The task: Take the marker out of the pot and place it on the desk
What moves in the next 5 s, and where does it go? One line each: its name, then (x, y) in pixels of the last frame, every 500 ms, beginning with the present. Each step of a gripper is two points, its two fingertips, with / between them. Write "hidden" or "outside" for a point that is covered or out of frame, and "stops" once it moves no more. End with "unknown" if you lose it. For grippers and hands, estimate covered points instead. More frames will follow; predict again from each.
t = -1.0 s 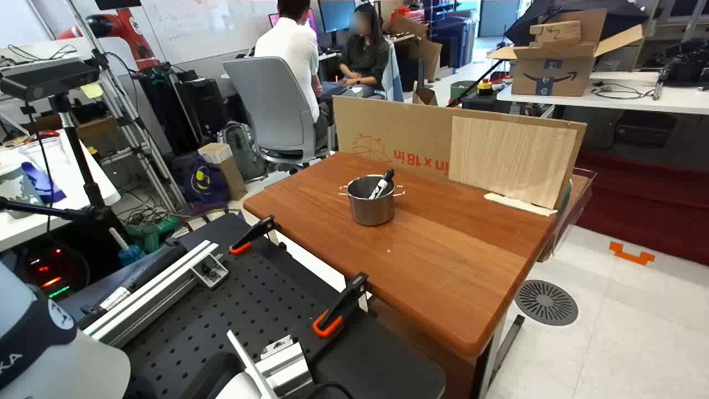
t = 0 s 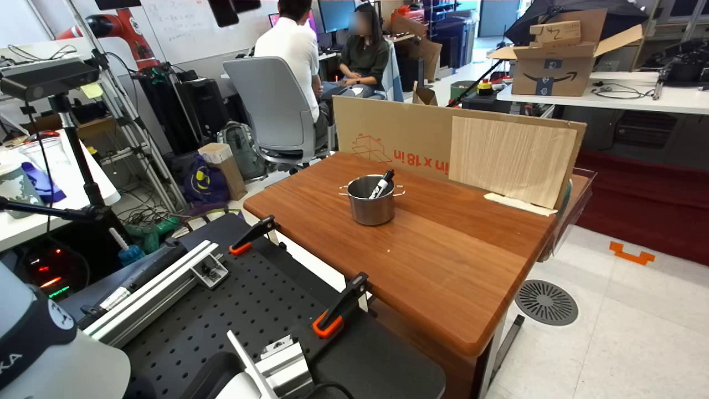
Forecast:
black and white marker: (377, 193) (377, 193) (377, 193) (377, 193) (377, 193) (377, 193) (376, 193) (374, 191) (375, 188) (387, 166) (403, 168)
gripper: (252, 11)/(233, 25) (320, 97)/(294, 89) (356, 128)/(331, 117) (377, 151)/(354, 138) (389, 169)/(365, 156) (395, 177)/(372, 165) (397, 184)/(379, 173) (393, 178)/(387, 174) (392, 177)/(388, 174) (404, 155)/(399, 152) (438, 135)/(432, 133)

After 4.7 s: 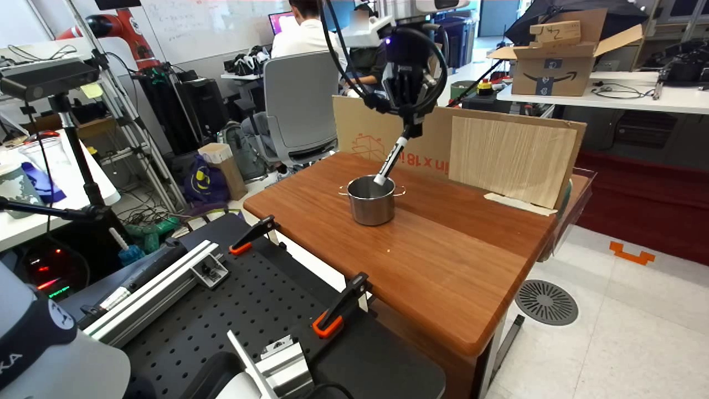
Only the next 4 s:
black and white marker: (393, 156) (412, 179) (431, 201) (443, 220) (443, 227) stops
gripper: (417, 137)/(411, 135) (451, 145)/(445, 142) (465, 176)/(458, 172) (472, 211)/(465, 207) (473, 221)/(467, 217) (480, 225)/(464, 215) (490, 224)/(459, 206) (493, 217)/(462, 200) (491, 190)/(459, 174)

